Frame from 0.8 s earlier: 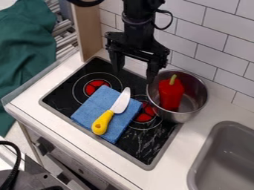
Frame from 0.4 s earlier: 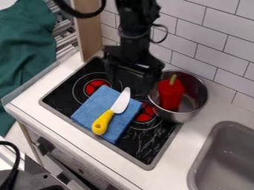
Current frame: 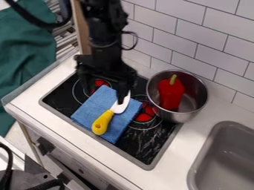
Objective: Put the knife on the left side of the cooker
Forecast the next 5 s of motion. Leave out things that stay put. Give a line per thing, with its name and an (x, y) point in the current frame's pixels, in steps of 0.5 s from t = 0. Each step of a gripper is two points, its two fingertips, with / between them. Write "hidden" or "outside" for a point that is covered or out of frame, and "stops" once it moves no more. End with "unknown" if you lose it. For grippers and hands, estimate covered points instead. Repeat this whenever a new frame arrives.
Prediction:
yellow-handled toy knife: (111, 112) (111, 112) (111, 112) (111, 112) (110, 103) (105, 89) (89, 80) (85, 85) (80, 84) (76, 80) (75, 80)
black robot gripper: (88, 94)/(120, 104) (87, 105)/(115, 114) (85, 116)/(111, 124) (83, 128)/(106, 133) (84, 122)/(105, 126) (81, 110)/(100, 113) (67, 102)/(85, 103) (63, 105)/(81, 105) (58, 101)/(75, 102) (54, 96)/(69, 98) (45, 90)/(68, 95)

